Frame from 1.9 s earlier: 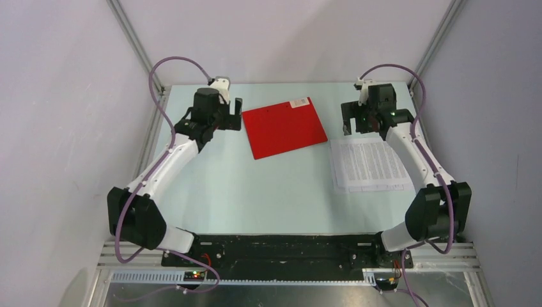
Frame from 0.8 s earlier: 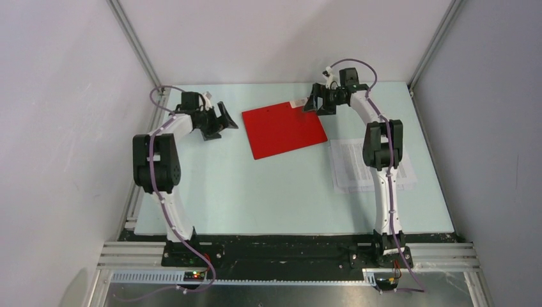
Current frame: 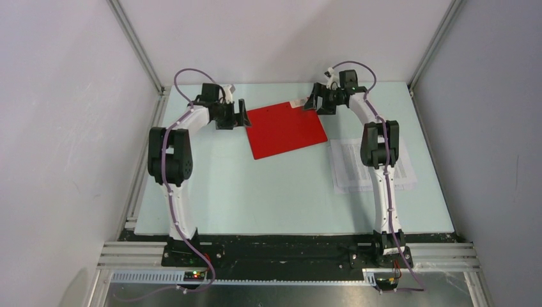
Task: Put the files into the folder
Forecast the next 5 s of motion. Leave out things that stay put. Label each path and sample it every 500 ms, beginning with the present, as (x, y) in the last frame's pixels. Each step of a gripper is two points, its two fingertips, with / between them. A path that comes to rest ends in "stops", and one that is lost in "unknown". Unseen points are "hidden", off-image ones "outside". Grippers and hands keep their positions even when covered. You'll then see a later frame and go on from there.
red folder with black interior: (285, 128) (276, 130) (271, 131) (268, 132) (263, 134) stops
robot's left gripper: (234, 128)/(251, 125) (234, 128)/(251, 127) (236, 129)/(253, 128) (234, 127)/(252, 129) (239, 128)/(257, 134) (245, 128)/(255, 150) (246, 142)/(248, 159) (248, 124)/(248, 124) (249, 111)/(249, 111) (251, 116)/(251, 116) (250, 111)/(253, 122)
robot's right gripper: (303, 110)/(316, 114) (301, 116)/(307, 121) (300, 115)/(303, 118) (300, 115)/(301, 119) (294, 128)/(294, 128) (293, 127)/(293, 127) (294, 128)/(294, 128) (302, 117)/(305, 126) (309, 118)/(313, 104) (297, 128)/(298, 114) (293, 122)/(293, 121)

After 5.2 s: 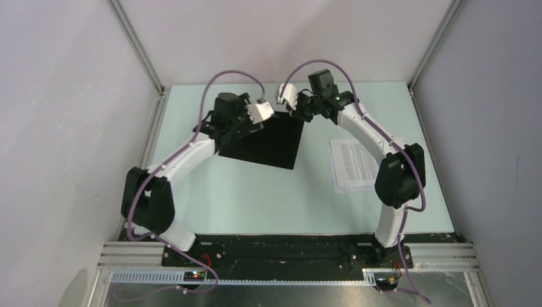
red folder with black interior: (262, 138) (259, 125) (263, 134) (267, 139) (267, 140) (267, 140) (268, 140) (269, 143) (265, 151) stops
robot's left gripper: (239, 104)/(249, 122) (190, 93)/(219, 99) (206, 139)/(225, 132) (215, 141)/(231, 133) (206, 133)/(224, 124) (193, 158)/(206, 149) (209, 157)/(213, 153) (217, 164)/(217, 164) (217, 183)/(217, 183) (205, 188)/(205, 188) (185, 158)/(198, 154)
robot's right gripper: (292, 115)/(292, 115) (309, 102)/(309, 102) (322, 137)/(322, 137) (337, 127)/(349, 132) (287, 123)/(298, 121) (275, 135)/(285, 133) (279, 139)/(289, 137) (288, 142)/(297, 141) (288, 149)/(296, 148) (291, 144)/(299, 142) (291, 143)/(299, 141)

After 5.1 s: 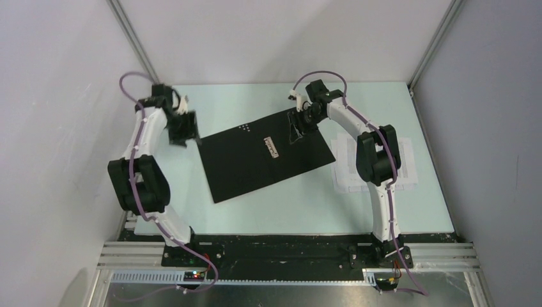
robot's left gripper: (188, 146)/(201, 143) (239, 121)/(250, 118) (260, 132)/(265, 130) (261, 141)/(265, 139) (265, 141)/(265, 141) stops
robot's right gripper: (291, 143)/(299, 140) (289, 137)/(299, 135) (289, 145)/(299, 143) (287, 145)/(297, 143) (281, 152)/(284, 151) (270, 153)/(271, 152) (271, 154)/(271, 154) (270, 156)/(271, 155) (271, 156)/(271, 155) stops

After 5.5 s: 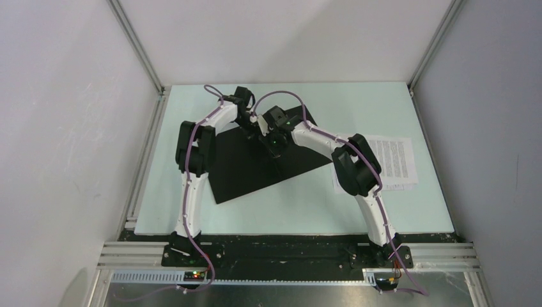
robot's right gripper: (273, 156)/(275, 155) (274, 156)/(275, 155) (275, 156)/(277, 154) (276, 156)/(278, 154) (293, 112)/(296, 110) (291, 122)/(297, 117) (283, 160)/(287, 155) (278, 151)/(278, 151) (279, 154)/(279, 154) stops

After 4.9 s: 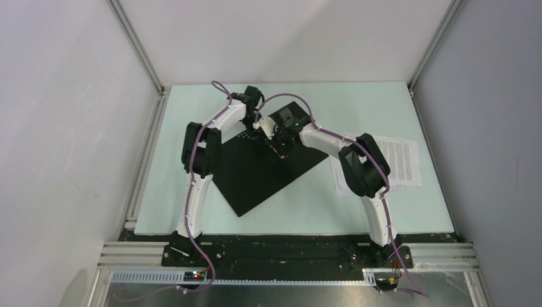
red folder with black interior: (268, 154) (268, 154) (268, 154) (268, 155) (269, 155) (267, 153) (264, 145) stops
robot's left gripper: (267, 144)/(267, 144) (267, 144)/(267, 144) (267, 144)/(267, 144) (267, 144)/(267, 144) (267, 144)/(267, 144) (265, 141)/(265, 141) (261, 120)/(266, 118) (260, 111)/(271, 115) (275, 128)/(280, 136) (270, 130)/(275, 136) (270, 134)/(271, 135)
robot's right gripper: (279, 154)/(279, 154) (279, 156)/(279, 156) (279, 155)/(279, 155) (281, 156)/(281, 156) (282, 156)/(282, 156) (283, 126)/(283, 126) (312, 117)/(316, 114) (324, 119)/(331, 115) (326, 121)/(333, 119) stops

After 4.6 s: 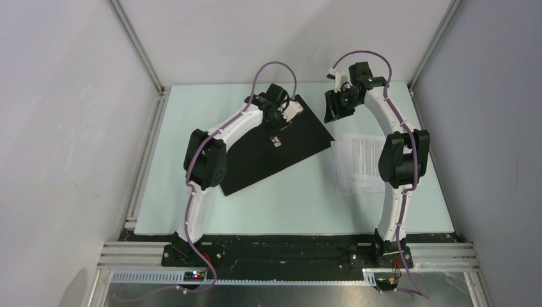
red folder with black interior: (263, 142) (263, 142) (263, 145) (263, 157) (264, 164) (260, 163) (257, 162) (257, 162) (257, 162) (257, 156) (257, 154)
robot's left gripper: (270, 131)/(274, 137) (270, 134)/(271, 135) (267, 132)/(267, 132) (263, 142)/(263, 142) (268, 147)/(268, 147) (257, 134)/(260, 138) (244, 127)/(258, 131) (183, 169)/(203, 158) (196, 179)/(213, 165) (196, 149)/(213, 138) (188, 139)/(208, 131)
robot's right gripper: (325, 122)/(332, 119) (324, 122)/(332, 120) (321, 124)/(327, 122) (313, 128)/(320, 125) (316, 129)/(323, 127) (320, 129)/(327, 126) (325, 133)/(333, 131) (321, 126)/(329, 123) (308, 136)/(321, 133) (304, 149)/(317, 146) (321, 142)/(336, 139)

